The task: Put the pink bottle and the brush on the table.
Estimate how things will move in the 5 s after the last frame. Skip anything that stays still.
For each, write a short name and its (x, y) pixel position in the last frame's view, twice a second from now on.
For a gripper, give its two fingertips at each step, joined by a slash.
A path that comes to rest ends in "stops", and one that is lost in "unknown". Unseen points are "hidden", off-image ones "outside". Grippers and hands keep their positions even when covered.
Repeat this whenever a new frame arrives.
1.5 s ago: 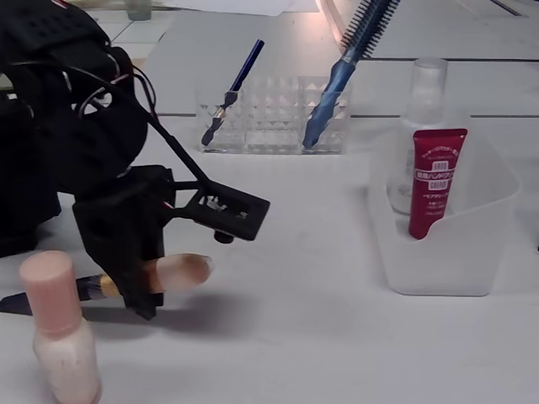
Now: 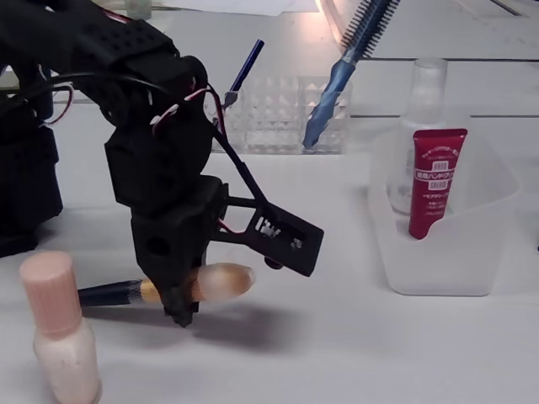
makeup brush with navy and gold handle: (149, 289) (155, 302) (162, 315) (164, 321) stops
gripper: (191, 319)/(193, 316) (196, 327)/(199, 321) (199, 331)/(212, 309) (203, 324)/(235, 278) (216, 273)/(297, 220) (316, 192)/(398, 132) (342, 105)/(344, 102) (255, 147)/(255, 147) (206, 193)/(206, 193) (199, 198)/(199, 198) (199, 198)/(200, 197)

